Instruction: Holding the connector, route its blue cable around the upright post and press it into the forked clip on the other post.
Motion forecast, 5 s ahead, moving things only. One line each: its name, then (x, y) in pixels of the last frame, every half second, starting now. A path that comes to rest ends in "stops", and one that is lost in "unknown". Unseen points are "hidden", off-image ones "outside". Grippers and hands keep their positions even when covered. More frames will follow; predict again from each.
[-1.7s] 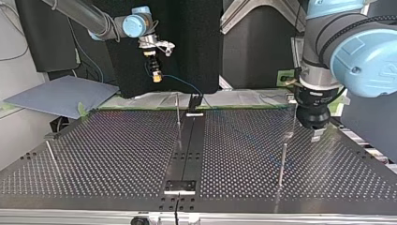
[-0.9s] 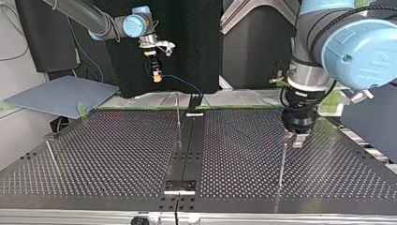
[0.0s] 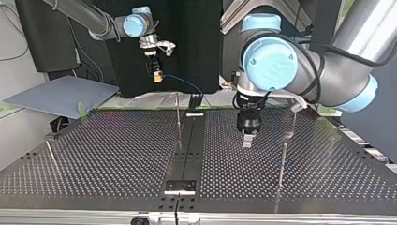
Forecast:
robot's left gripper: (246, 138) (237, 139) (251, 137) (253, 140) (250, 144) (239, 144) (232, 134) (232, 127) (228, 120) (224, 111) (218, 105)

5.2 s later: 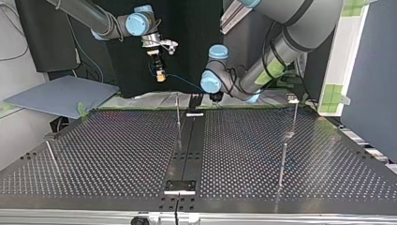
robot's left gripper: (216, 103) (208, 95) (199, 95) (197, 92) (196, 95) (195, 95) (194, 95) (195, 94) (192, 94) (192, 97) (193, 100)
robot's right gripper: (162, 77) (161, 77) (160, 78) (159, 78) (159, 77) (157, 78) (157, 78) (156, 79) (154, 82) (150, 87) (146, 90)

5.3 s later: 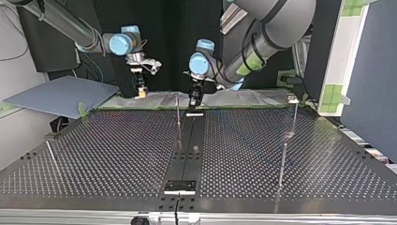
blue cable with connector: (225, 121) (223, 120) (222, 119) (221, 118) (221, 119) (221, 119) (221, 119) (221, 116) (221, 114) (220, 130) (220, 131)
robot's left gripper: (193, 104) (196, 106) (197, 107) (196, 108) (198, 110) (197, 110) (199, 105) (196, 99) (194, 90) (186, 83) (184, 83)
robot's right gripper: (144, 93) (139, 99) (135, 102) (133, 103) (134, 103) stops

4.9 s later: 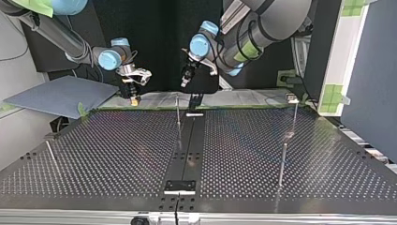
blue cable with connector: (220, 131) (220, 131) (220, 129) (220, 129) (221, 128) (222, 126) (223, 125) (224, 124) (225, 123) stops
robot's left gripper: (183, 82) (184, 84) (186, 83) (186, 83) (187, 80) (186, 79) (189, 80) (190, 81) (191, 81) (191, 81) (193, 78)
robot's right gripper: (136, 101) (137, 101) (137, 100) (138, 100) (140, 97) (148, 91) (148, 91) (147, 95) (149, 90) (151, 84) (153, 82)

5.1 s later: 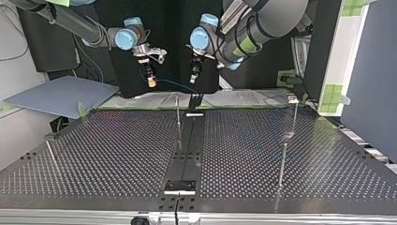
blue cable with connector: (227, 122) (227, 122) (228, 122) (228, 122) (228, 121) (228, 120) (227, 117) (226, 115) stops
robot's left gripper: (193, 79) (191, 80) (190, 82) (193, 87) (194, 89) (194, 92) (194, 91) (191, 91) (189, 93) (189, 94) (188, 97)
robot's right gripper: (153, 82) (156, 82) (157, 83) (157, 83) (157, 83) (157, 83) (154, 86) (150, 89) (146, 92) (142, 94) (141, 95)

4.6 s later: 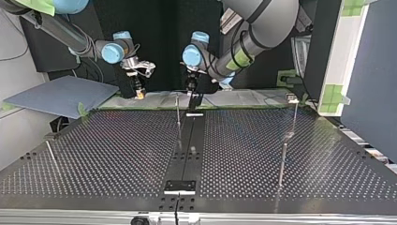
robot's left gripper: (189, 95) (188, 97) (189, 99) (190, 97) (192, 99) (188, 95) (188, 98) (191, 101) (192, 105) (193, 109) (194, 108)
robot's right gripper: (142, 95) (141, 95) (141, 95) (141, 95) (141, 96) (141, 95) (141, 96) (140, 97) (139, 99) (135, 101) (135, 102)

